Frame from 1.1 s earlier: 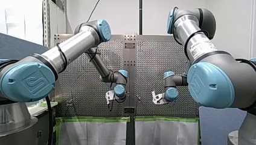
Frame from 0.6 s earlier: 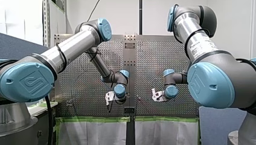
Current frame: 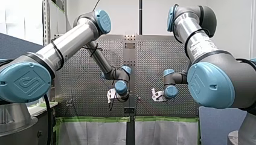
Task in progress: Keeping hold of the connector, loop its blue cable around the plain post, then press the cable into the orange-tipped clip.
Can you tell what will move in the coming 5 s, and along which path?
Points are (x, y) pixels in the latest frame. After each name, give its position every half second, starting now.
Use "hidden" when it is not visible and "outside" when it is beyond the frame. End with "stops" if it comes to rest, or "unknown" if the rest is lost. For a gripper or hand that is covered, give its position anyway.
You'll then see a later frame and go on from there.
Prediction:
thin blue cable with connector: (91, 79) (91, 79) (91, 79) (91, 79) (91, 79) (91, 79) (91, 79) (88, 72) (88, 66) (90, 66) (92, 68)
robot's left gripper: (126, 98) (131, 102) (136, 99) (137, 95) (135, 97) (134, 98) (134, 98) (131, 94) (131, 86) (128, 79) (128, 78)

